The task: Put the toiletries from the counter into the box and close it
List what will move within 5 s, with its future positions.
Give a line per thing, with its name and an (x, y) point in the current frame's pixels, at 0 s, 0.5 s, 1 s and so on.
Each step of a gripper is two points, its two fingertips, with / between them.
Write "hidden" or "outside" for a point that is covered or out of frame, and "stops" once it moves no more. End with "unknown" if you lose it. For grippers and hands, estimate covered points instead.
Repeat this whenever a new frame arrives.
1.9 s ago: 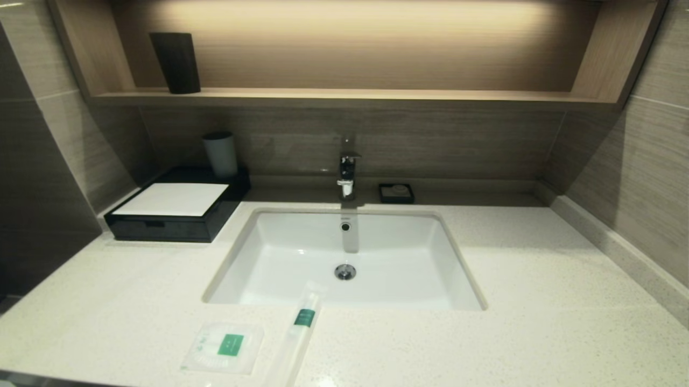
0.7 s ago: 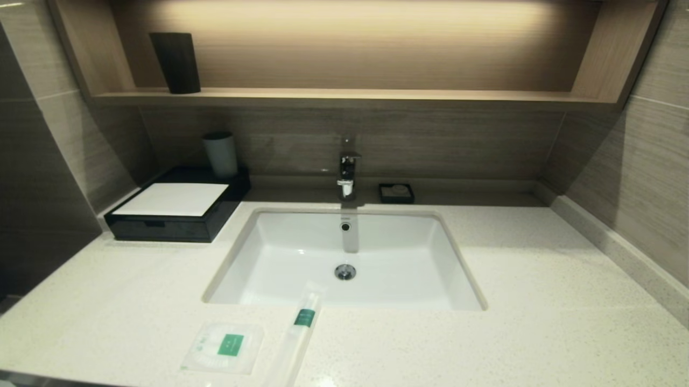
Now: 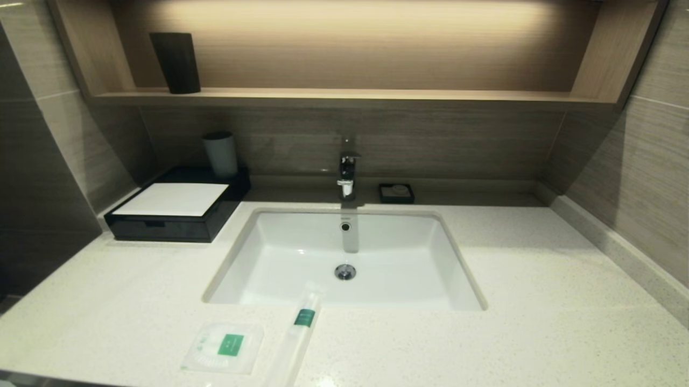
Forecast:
robot's left gripper: outside outside outside outside (8, 228)/(10, 228) (100, 211)/(102, 210) (126, 203)/(128, 203) (135, 208)/(137, 208) (140, 223)/(141, 222) (130, 224)/(132, 223) (132, 231)/(133, 231)

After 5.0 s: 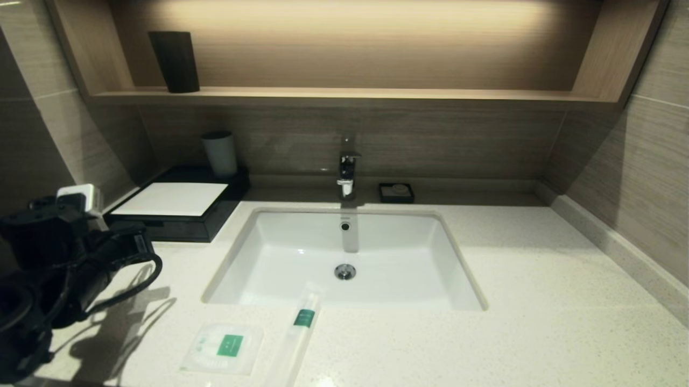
robot's left gripper: (132, 231)/(133, 231) (138, 231)/(140, 231) (137, 237)/(138, 237) (132, 239)/(134, 239) (136, 237)/(138, 237) (138, 240)/(139, 240) (141, 240)/(143, 240) (145, 239)/(146, 239) (150, 239)/(151, 239) (149, 238)/(151, 238) (147, 232)/(148, 232)

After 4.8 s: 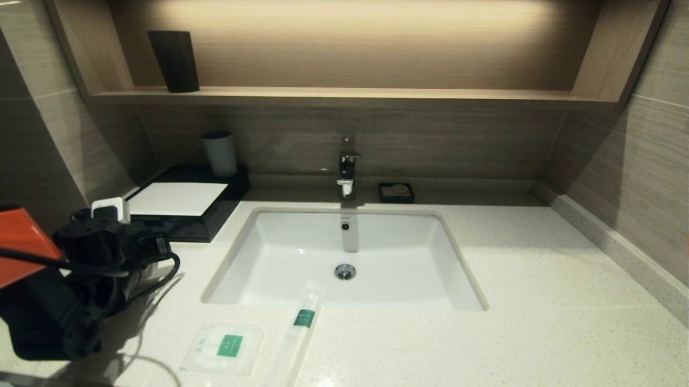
robot's left gripper: (147, 234)/(148, 233) (144, 229)/(146, 229) (143, 231)/(144, 230) (133, 229)/(135, 229) (132, 235)/(134, 235) (135, 230)/(137, 229) (130, 229)/(132, 229) (122, 234)/(124, 234) (126, 224)/(127, 223) (137, 241)/(138, 241) (138, 248)/(139, 247)

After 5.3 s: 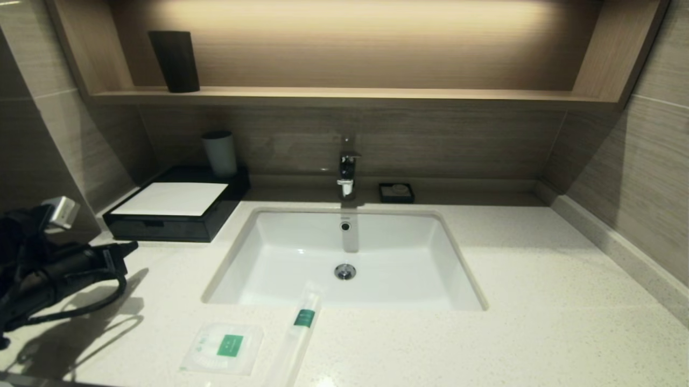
robot's left gripper: (135, 247)/(136, 247) (136, 249)/(137, 248) (147, 251)/(148, 251) (156, 249)/(158, 249) (149, 240)/(150, 240) (152, 241)/(153, 241) (153, 233)/(154, 233) (154, 232)/(155, 232) (159, 237)/(161, 237) stops

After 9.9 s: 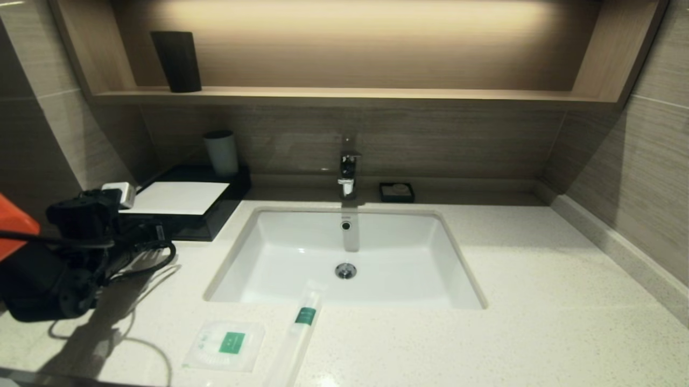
robot's left gripper: (161, 221)/(162, 221) (161, 224)/(163, 224) (163, 227)/(164, 227) (163, 229)/(164, 229) (163, 230)/(164, 230) (162, 235)/(163, 235) (161, 237)/(163, 237) (160, 237)/(162, 237) (158, 239)/(159, 239) stops

